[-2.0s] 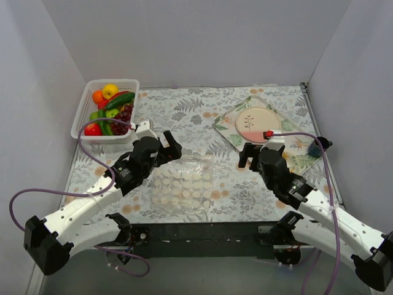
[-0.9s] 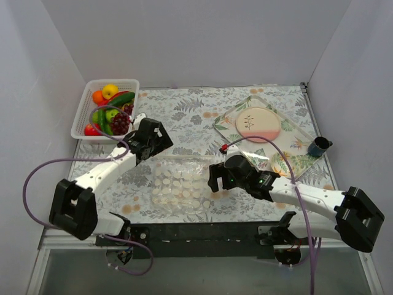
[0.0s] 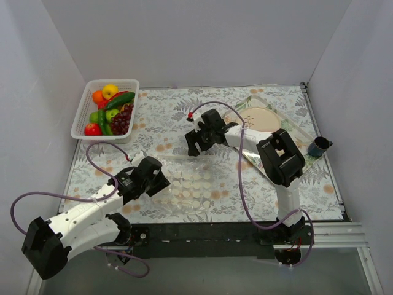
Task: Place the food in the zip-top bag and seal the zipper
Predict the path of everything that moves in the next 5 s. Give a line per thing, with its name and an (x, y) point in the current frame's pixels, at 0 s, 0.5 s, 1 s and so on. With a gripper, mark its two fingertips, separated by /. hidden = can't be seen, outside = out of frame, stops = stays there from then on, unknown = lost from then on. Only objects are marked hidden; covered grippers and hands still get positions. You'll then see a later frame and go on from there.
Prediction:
clear dotted zip-top bag: (182, 184) (182, 186) (182, 186) (182, 186) (182, 186) (182, 178) (180, 152) (180, 152) (182, 152) (198, 136) (202, 132)
robot's left gripper: (161, 187)/(169, 182) (166, 175)/(173, 170) (177, 163)/(182, 160) (171, 165)/(180, 158) (172, 162)/(181, 156) (177, 163)/(178, 162) (186, 135)/(187, 135) (191, 132)/(192, 132) (193, 134)/(195, 134) (197, 125)/(198, 125) (183, 133)/(184, 132)
robot's right gripper: (189, 154)/(199, 146) (193, 153)/(203, 147) (218, 144)/(231, 141) (220, 148)/(233, 145) (220, 148)/(233, 146) (220, 149)/(233, 146) (211, 142)/(224, 138) (210, 133)/(222, 131) (199, 136)/(209, 134) (211, 128)/(211, 128) (215, 118)/(215, 118)

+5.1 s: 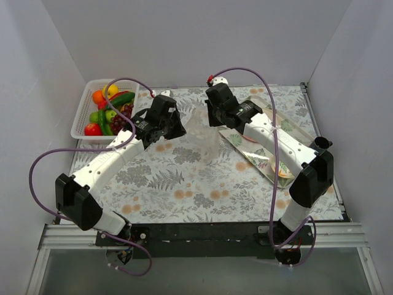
clear dotted zip-top bag: (203, 132) (208, 131) (209, 131) (208, 132) (197, 132) (195, 133) stops
bunch of red grapes: (122, 120) (122, 120) (122, 120) (122, 120) hidden (122, 122) (122, 122) (122, 122) (122, 120) (123, 113) (119, 109)
robot's left gripper: (184, 132)/(185, 131) (188, 127)/(190, 127) (188, 130)/(189, 130) (171, 130)/(189, 123) (124, 115)/(137, 104) (118, 125)/(127, 117) (120, 128)/(127, 122) (120, 130)/(124, 127) (119, 119)/(120, 118) (111, 100)/(112, 99) (105, 84)/(106, 83)
robot's right gripper: (213, 119)/(213, 119) (207, 121)/(213, 120) (210, 122)/(214, 121) (203, 119)/(203, 119) (188, 115)/(188, 115) (185, 115)/(185, 115) (185, 116)/(185, 116) (185, 117)/(185, 117) (185, 119)/(185, 119) (184, 119)/(184, 119) (180, 119)/(180, 119)

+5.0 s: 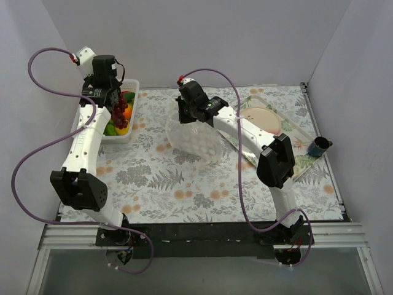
clear dotted zip-top bag: (192, 133) (184, 129) (176, 129) (173, 131) (171, 133) (170, 133) (160, 128) (156, 125) (161, 124) (170, 124) (173, 130)
bunch of red grapes: (119, 110) (123, 96) (138, 97) (144, 101) (144, 102) (146, 109) (146, 110) (153, 121) (166, 133) (180, 134) (183, 137)
robot's left gripper: (105, 85)/(107, 83) (106, 74)/(107, 72) (131, 69)/(132, 68) (137, 72)/(139, 71) (137, 73)/(138, 72) (138, 83)/(139, 82) (137, 85)/(139, 85) (142, 94)/(143, 93) (126, 82)/(147, 69) (105, 89)/(124, 77) (103, 99)/(122, 93)
robot's right gripper: (180, 119)/(180, 119) (171, 117)/(171, 117) (161, 116)/(161, 116) (162, 120)/(162, 120) (156, 116)/(156, 116) (156, 116)/(156, 116) (157, 107)/(157, 107) (155, 99)/(155, 99) (161, 104)/(161, 104) (174, 103)/(174, 103) (170, 112)/(170, 112)

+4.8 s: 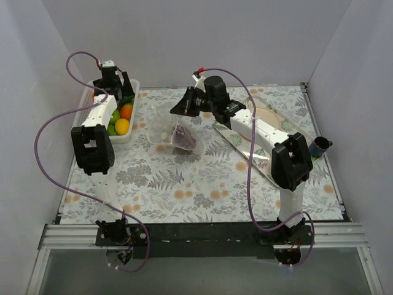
dark green cucumber: (120, 100) (121, 99) (121, 99) hidden hidden hidden hidden (118, 97) (140, 121) (161, 142) (163, 143)
robot's left gripper: (107, 98)/(126, 92) (107, 103)/(126, 96) (108, 103)/(125, 97) (111, 104)/(129, 99) (112, 104)/(126, 101) (115, 99)/(123, 97) (115, 100)/(123, 97) (119, 105)/(127, 100) (140, 139)/(146, 134) (159, 152)/(164, 146) (162, 151)/(167, 145)
robot's right gripper: (171, 111)/(171, 111) (168, 113)/(168, 113) (167, 117)/(167, 117) (165, 117)/(165, 117) (165, 117)/(165, 117) (165, 117)/(165, 117) (165, 118)/(165, 118) (165, 118)/(165, 118) (165, 115)/(165, 115) (165, 119)/(165, 119) (170, 124)/(170, 124)

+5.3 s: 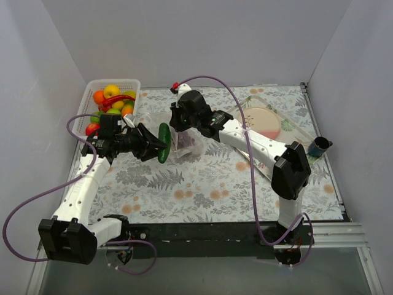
clear dotted zip-top bag: (174, 135) (175, 135) (165, 136) (167, 135) stops
bunch of red grapes: (183, 140) (182, 143) (165, 146) (168, 144) (171, 142) stops
dark green cucumber: (164, 143) (161, 132) (170, 144) (176, 144) (181, 143) stops
green chili pepper: hidden (103, 122) hidden hidden (103, 122) (103, 122) (104, 123) (105, 124) (106, 124) (108, 119) (113, 111)
robot's left gripper: (162, 152)/(167, 145) (161, 141)/(165, 133) (156, 136)/(167, 123) (129, 103)/(138, 90) (104, 120)/(112, 108) (94, 121)/(106, 112) (96, 122)/(106, 115) (98, 121)/(104, 117) (98, 123)/(103, 119) (91, 113)/(97, 109) (93, 97)/(100, 94)
robot's right gripper: (170, 123)/(170, 123) (167, 124)/(167, 124) (165, 115)/(165, 115) (174, 111)/(174, 111) (173, 120)/(173, 120) (171, 122)/(171, 122) (171, 122)/(171, 122) stops

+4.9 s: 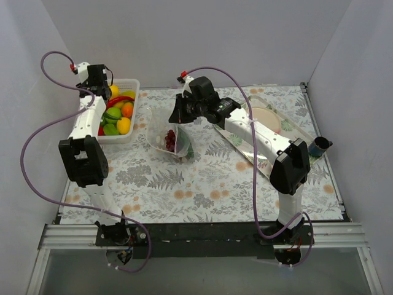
green chili pepper: (107, 114) (127, 111) (146, 119) (161, 126) (161, 134) (164, 140) stops
robot's left gripper: (90, 103)/(96, 99) (107, 82)/(115, 78) (143, 101)/(150, 100) (156, 111)/(163, 110) (152, 118)/(166, 116) (126, 91)/(144, 81) (118, 120)/(130, 110) (120, 115)/(130, 103) (121, 118)/(132, 106) (124, 117)/(130, 108) (122, 117)/(129, 109)

